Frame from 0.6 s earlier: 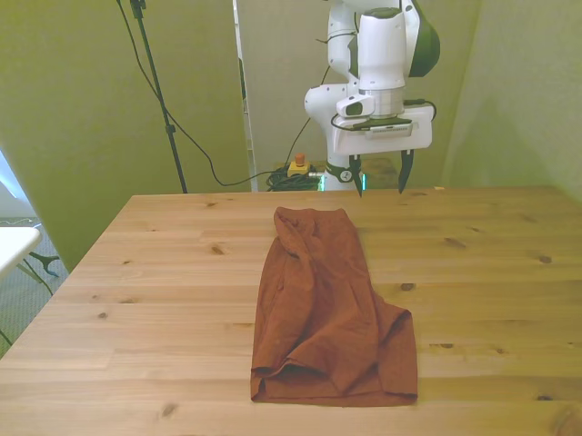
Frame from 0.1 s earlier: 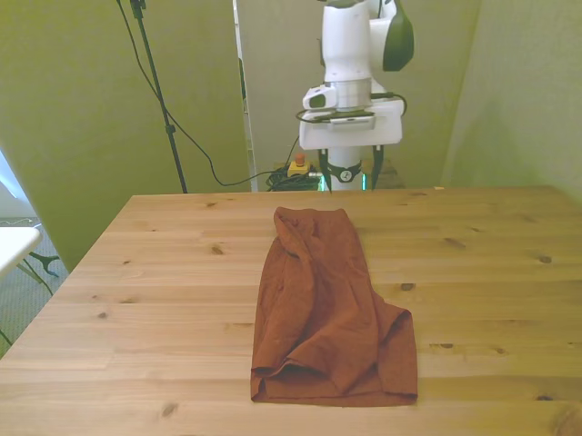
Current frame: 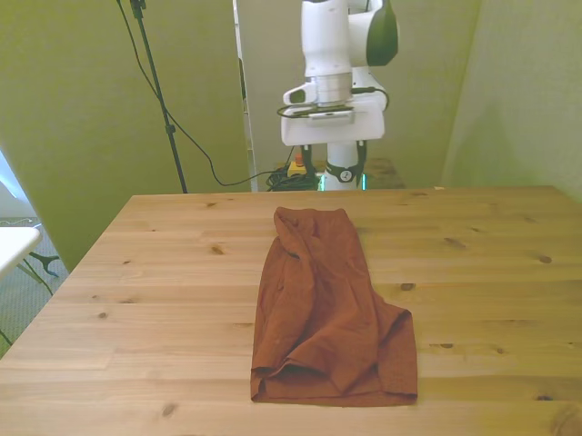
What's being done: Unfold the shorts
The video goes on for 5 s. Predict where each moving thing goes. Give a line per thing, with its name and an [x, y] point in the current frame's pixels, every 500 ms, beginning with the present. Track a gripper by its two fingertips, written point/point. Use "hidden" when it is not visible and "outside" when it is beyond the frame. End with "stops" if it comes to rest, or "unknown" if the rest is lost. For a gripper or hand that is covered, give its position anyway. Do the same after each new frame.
gripper: [307, 184]/[345, 181] [252, 193]/[283, 189] [260, 209]/[286, 195] [280, 218]/[306, 201] [288, 222]/[310, 207] [292, 220]/[304, 212] [293, 214]/[294, 213] [293, 196]/[293, 196] [326, 169]/[326, 169] [355, 177]/[355, 177] [394, 188]/[400, 185]

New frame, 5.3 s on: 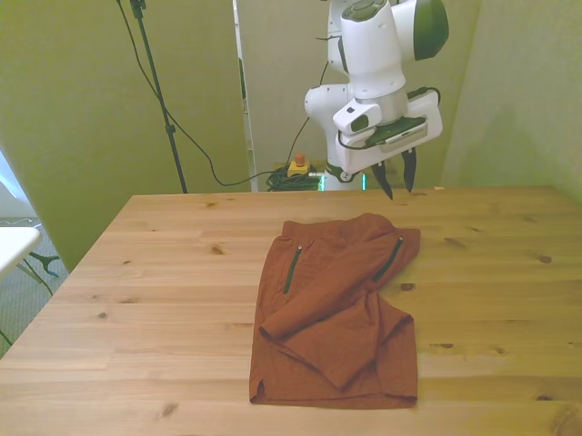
rust-brown shorts: [331, 314] [331, 314] [331, 314] [331, 314] [331, 314] [331, 314] [331, 314] [332, 315] [351, 318] [374, 326] [375, 327]
gripper: [391, 195]/[406, 189] [319, 215]/[356, 215] [253, 265]/[291, 287] [261, 302]/[297, 331] [263, 308]/[297, 337] [273, 316]/[292, 331] [293, 326]/[296, 328] [372, 323]/[372, 323] [473, 318]/[473, 318] [519, 338]/[519, 338] [517, 340]/[528, 341]

